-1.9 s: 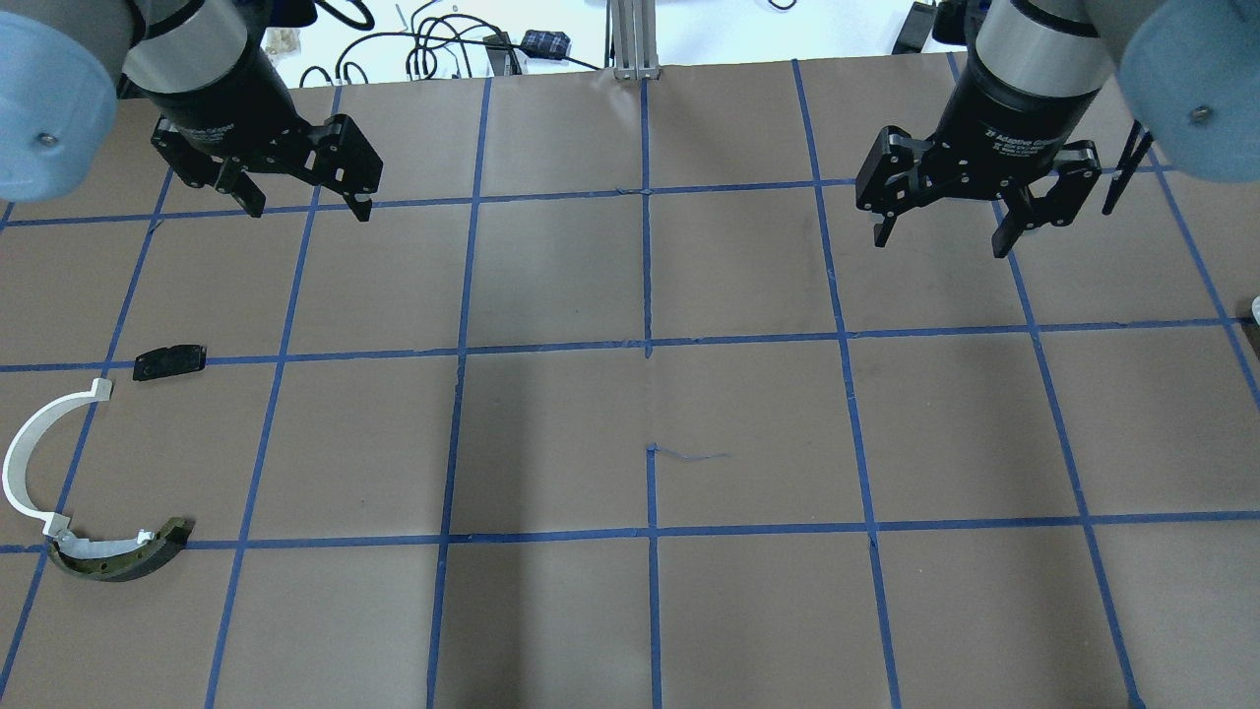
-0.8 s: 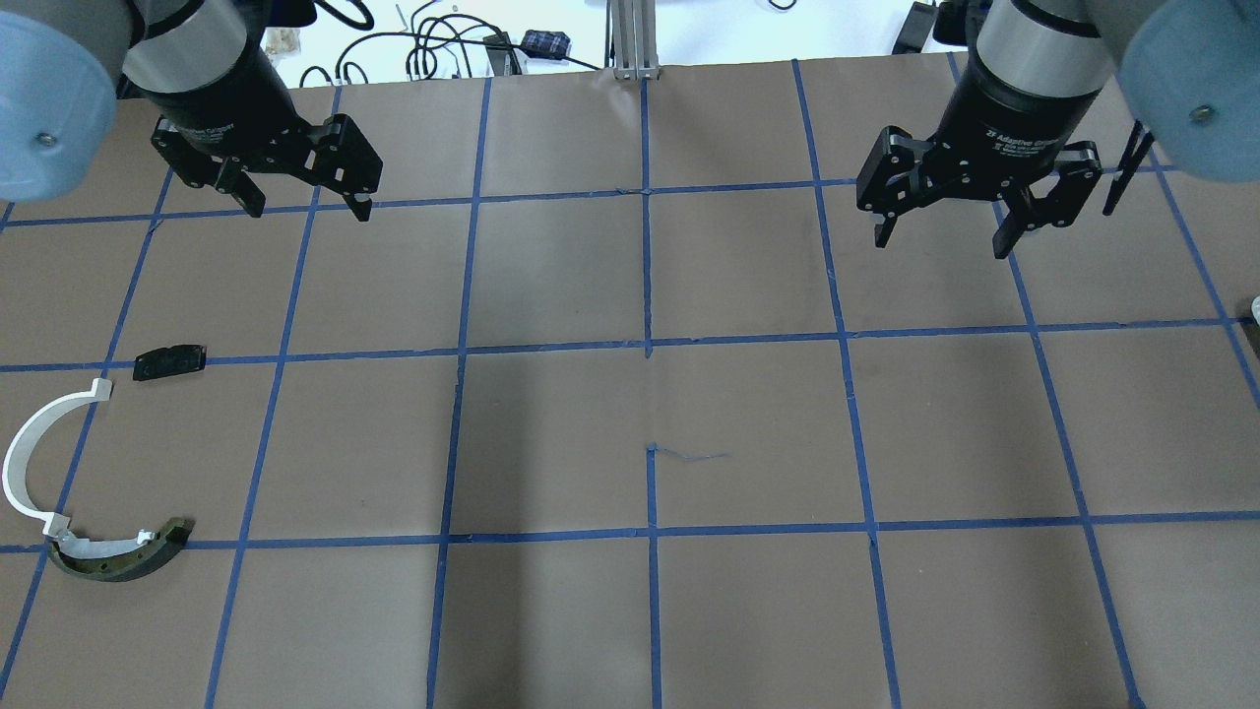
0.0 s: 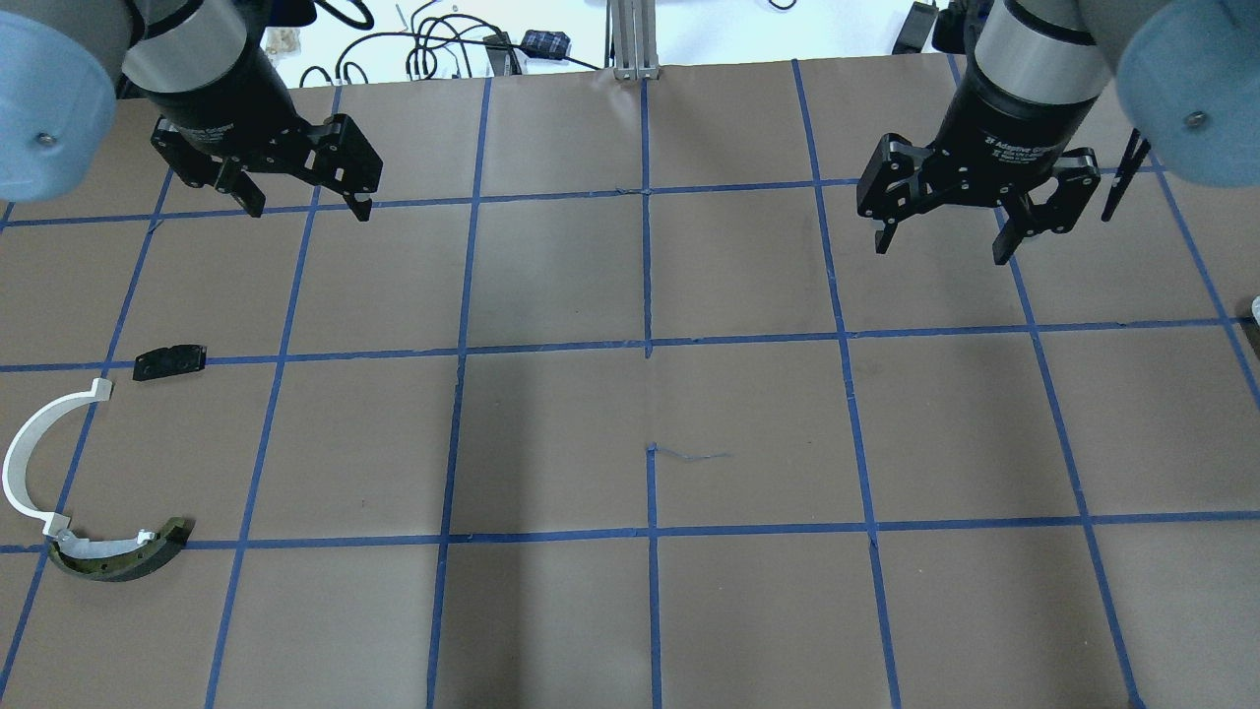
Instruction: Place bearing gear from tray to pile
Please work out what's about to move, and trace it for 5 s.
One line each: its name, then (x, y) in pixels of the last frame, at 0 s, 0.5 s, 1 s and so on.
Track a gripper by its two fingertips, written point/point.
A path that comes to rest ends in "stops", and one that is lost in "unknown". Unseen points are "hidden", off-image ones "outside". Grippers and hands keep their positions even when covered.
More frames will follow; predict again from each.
robot's right gripper: (885, 251)/(995, 258) (892, 252)/(1001, 259) (990, 242)/(1099, 262) (1130, 265)/(1234, 284) outside outside outside outside outside outside outside

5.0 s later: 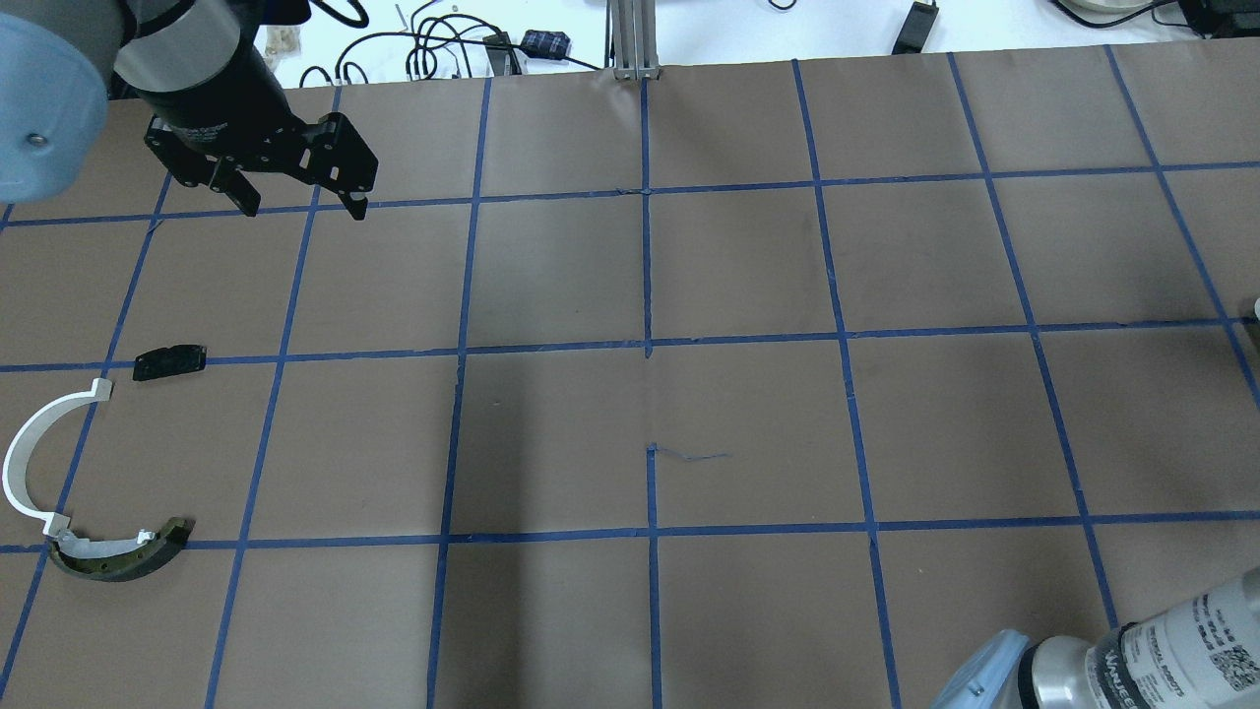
small black bearing gear: hidden hidden (921, 232) (734, 295) (651, 374) (638, 391) (636, 396) stops
robot's left gripper: (260, 208)/(358, 211) (245, 210)/(343, 211) (243, 210)/(342, 210) (238, 209)/(337, 210) (235, 208)/(334, 209) (238, 216)/(337, 217) (302, 243)/(396, 240) (482, 299)/(563, 291) (575, 351)/(648, 346) (592, 379)/(663, 376) (597, 395)/(666, 392)
robot's right gripper: outside outside (1001, 221)/(1021, 221) (727, 295)/(746, 298) (644, 382)/(662, 384) (628, 394)/(654, 396) (698, 292)/(769, 308) (982, 229)/(1069, 247) (1178, 255)/outside outside outside

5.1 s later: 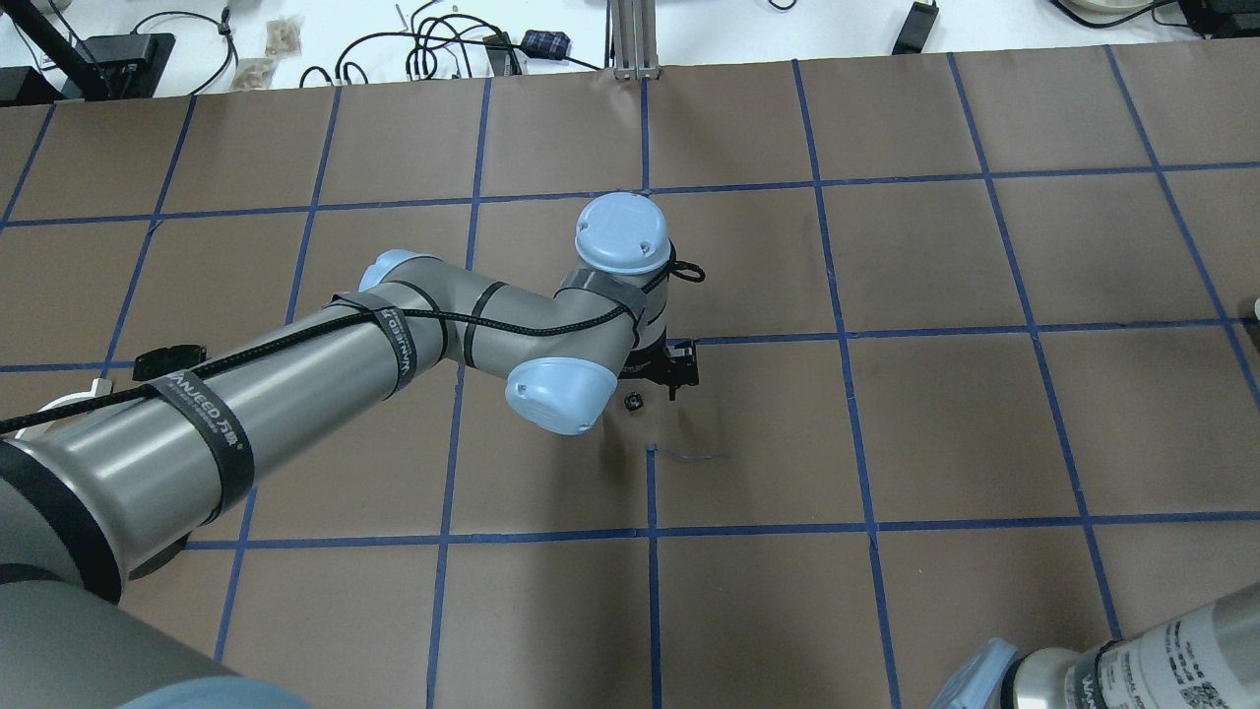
small black bearing gear: (634, 402) (634, 402) (602, 386) (530, 351) hidden hidden hidden (165, 412) stops
small black bearing gear: hidden hidden hidden hidden hidden hidden hidden (1079, 236) (870, 267) (686, 333) (628, 369)
robot's left gripper: (597, 397)/(666, 394) (607, 403)/(658, 400) (620, 397)/(638, 397) (467, 341)/(486, 341) (213, 355)/(232, 357) (134, 396)/(153, 397) (118, 405)/(151, 408) (88, 366)/(142, 370) (114, 294)/(173, 300) (234, 270)/(293, 268) (330, 282)/(387, 279)
robot's right gripper: outside outside outside outside outside outside outside (1109, 234)/(1131, 238) (802, 269)/(822, 275) (655, 353)/(673, 359) (623, 383)/(641, 390)

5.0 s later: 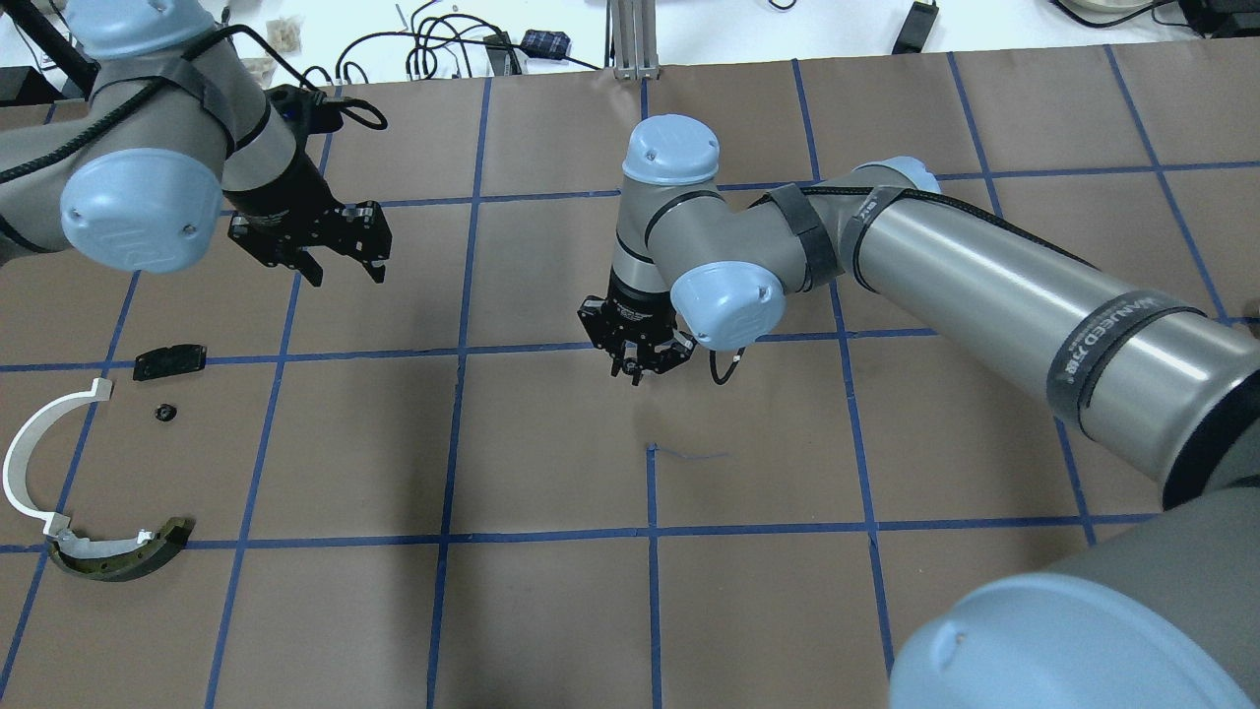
small black bearing gear: (628, 368) (626, 397) (626, 400) (626, 400) (626, 400) (626, 400) (620, 393) (612, 384) hidden hidden hidden
robot's left gripper: (328, 282)/(386, 278) (391, 311)/(447, 307) (492, 337)/(546, 332) (591, 374)/(641, 368) (607, 395)/(656, 390) (600, 403)/(647, 399) (607, 405)/(636, 402) (553, 373)/(572, 372) (285, 353)/(305, 357) (165, 378)/(183, 381) (171, 392)/(188, 394)
robot's right gripper: (623, 382)/(641, 389) (621, 365)/(663, 382) (766, 240)/(844, 265) (926, 212)/(1027, 230) (925, 213)/(1030, 227) (889, 227)/(996, 235) (888, 227)/(995, 235) (890, 227)/(997, 235) (890, 227)/(998, 234) (890, 229)/(997, 236) (889, 238)/(996, 245)

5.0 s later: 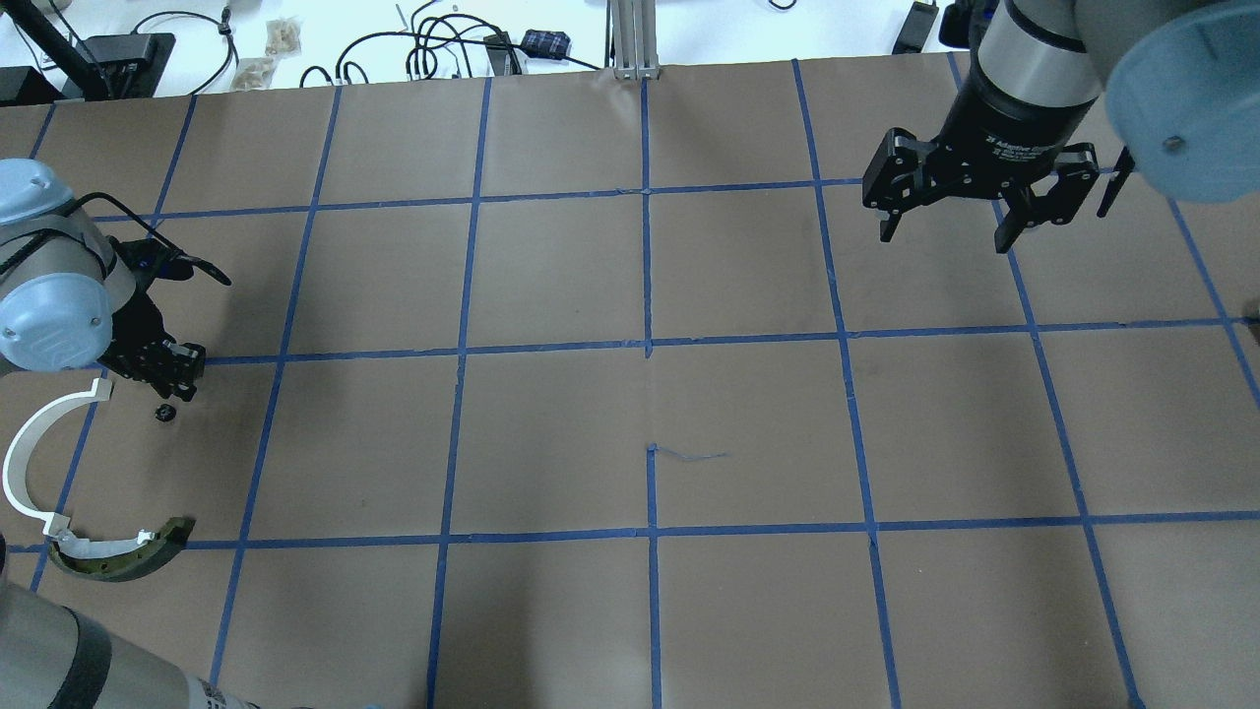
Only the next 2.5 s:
robot's left gripper: (171, 392)/(188, 394) (154, 391)/(201, 397) (152, 316)/(219, 325) (262, 222)/(348, 219) (284, 221)/(382, 220) (265, 231)/(367, 231)

